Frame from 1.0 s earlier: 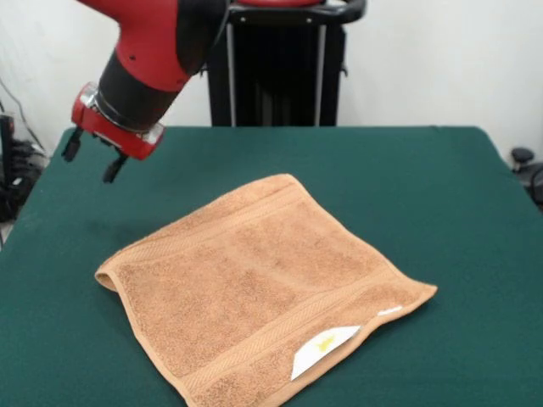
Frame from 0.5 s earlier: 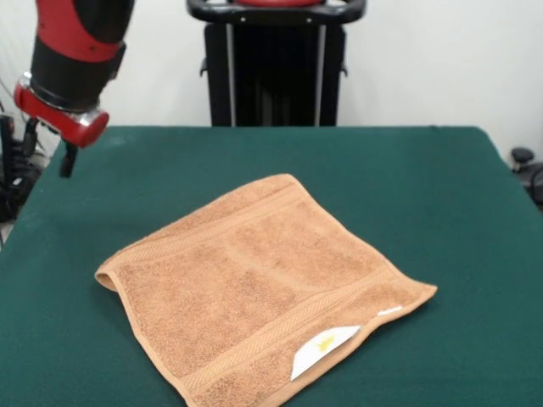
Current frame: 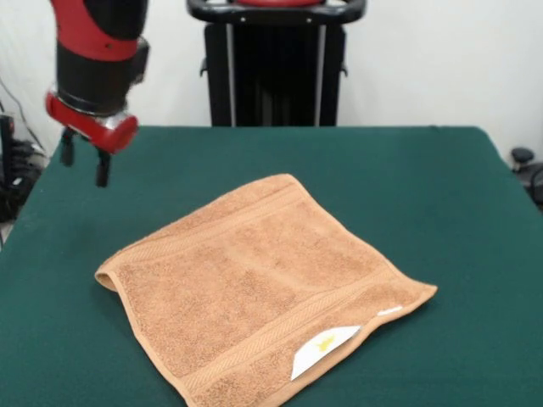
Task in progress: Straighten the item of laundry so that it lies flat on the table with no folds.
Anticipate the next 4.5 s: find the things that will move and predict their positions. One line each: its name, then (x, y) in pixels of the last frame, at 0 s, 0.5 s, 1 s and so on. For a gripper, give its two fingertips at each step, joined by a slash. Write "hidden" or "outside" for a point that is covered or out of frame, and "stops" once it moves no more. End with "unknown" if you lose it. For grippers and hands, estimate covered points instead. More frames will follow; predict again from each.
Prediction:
gripper: (97, 182)/(74, 167) (174, 210)/(150, 197) (239, 224)/(212, 212) (323, 247)/(294, 234) (360, 284)/(333, 268) (358, 293)/(332, 276) (359, 293)/(332, 275) (344, 284)/(344, 284) (343, 288)/(343, 288) (345, 290)/(345, 290)

